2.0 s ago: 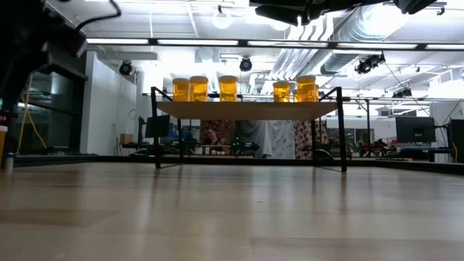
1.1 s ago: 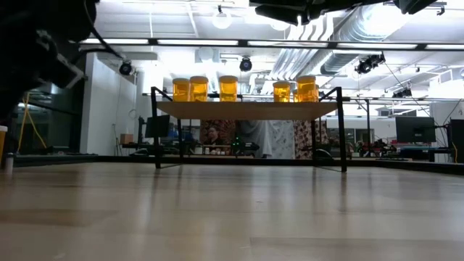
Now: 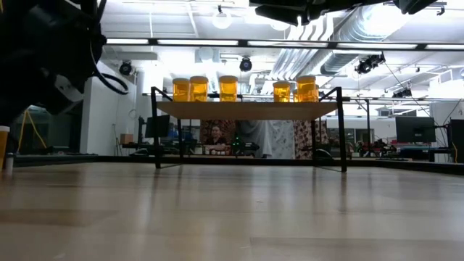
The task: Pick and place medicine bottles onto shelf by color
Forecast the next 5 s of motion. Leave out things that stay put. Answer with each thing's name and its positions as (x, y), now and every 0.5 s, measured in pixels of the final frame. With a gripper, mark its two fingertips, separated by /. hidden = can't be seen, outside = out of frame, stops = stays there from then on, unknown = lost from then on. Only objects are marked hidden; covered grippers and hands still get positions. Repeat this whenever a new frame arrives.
amber pill bottle: (1, 146) (1, 146) (1, 146) (0, 145) (31, 118) (82, 74) (124, 65) (172, 67) (181, 77) (181, 80) (181, 81)
robot's left gripper: outside outside outside outside outside (84, 80)/(65, 74) (131, 50)/(124, 45) (171, 66)/(175, 63) (176, 80)/(182, 78) stops

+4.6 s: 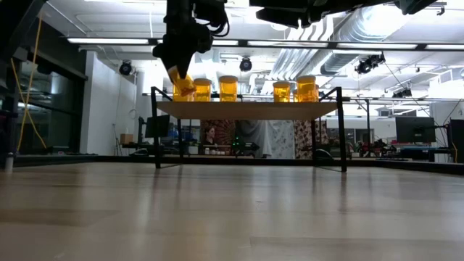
amber pill bottle: (181, 80) (181, 81) (181, 82) (178, 84) (175, 87) stops
robot's left gripper: (174, 82)/(181, 79) (174, 83)/(180, 80) (173, 83)/(180, 80) (173, 83)/(179, 81) (175, 80)/(182, 78) (199, 35)/(207, 27) outside (144, 16)/outside (127, 12)/(126, 9) (124, 37)/(123, 37) (123, 39)/(123, 39)
robot's right gripper: (252, 1)/(256, 15) (252, 1)/(256, 15) (252, 1)/(256, 16) (252, 1)/(256, 16) (252, 1)/(256, 16) (252, 1)/(256, 16) outside/(255, 15) outside/(255, 14) outside/(256, 18) outside/(276, 23) (333, 42)/(332, 43)

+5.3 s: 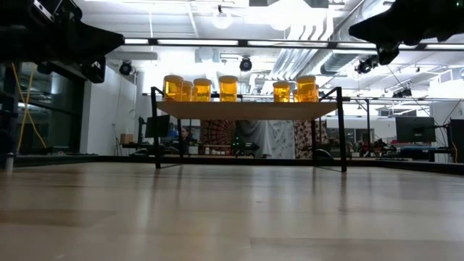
amber pill bottle: hidden hidden hidden hidden hidden hidden hidden hidden (350, 38) (269, 47) (281, 82)
robot's right gripper: (348, 33)/(348, 33) (354, 4)/(354, 4) (361, 19)/(360, 21) outside outside outside outside outside (341, 3)/(343, 27) (266, 38)/(274, 42) (274, 74)/(284, 76)

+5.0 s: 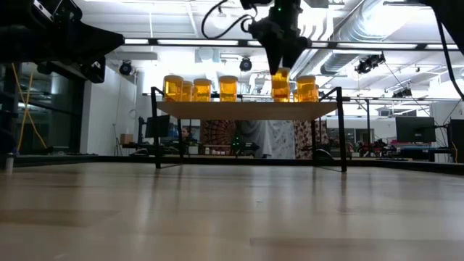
robot's right gripper: (274, 74)/(284, 76) (274, 78)/(286, 80) (273, 79)/(286, 82) (274, 80)/(287, 82) (275, 82)/(289, 84) (273, 79)/(290, 81) (277, 42)/(291, 42) (326, 27)/(335, 39) (342, 42)/(345, 58) (340, 53)/(340, 63) (354, 39)/(345, 55)

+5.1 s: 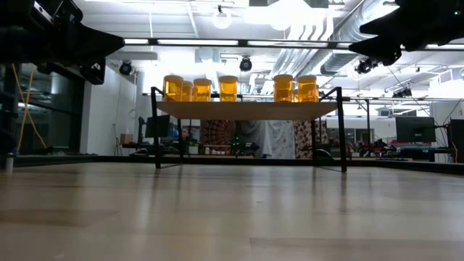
robot's left gripper: (123, 42)/(123, 42) (123, 42)/(123, 42) (123, 42)/(123, 42) (123, 42)/(123, 42) (123, 42)/(123, 42) (123, 42)/(123, 42) (119, 34)/(119, 34) (110, 10)/(110, 9) (113, 50)/(113, 50) (96, 38)/(95, 37) (82, 33)/(82, 32)
robot's right gripper: (357, 34)/(347, 50) (363, 43)/(349, 63) (371, 37)/(353, 58) (358, 56)/(348, 69) (357, 78)/(352, 83) (358, 91)/(356, 92) stops

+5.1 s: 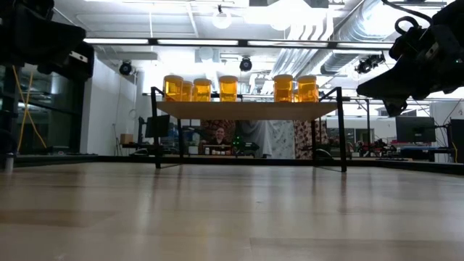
robot's left gripper: (81, 32)/(81, 32) (79, 31)/(79, 31) (80, 31)/(80, 31) (94, 39)/(94, 39) stops

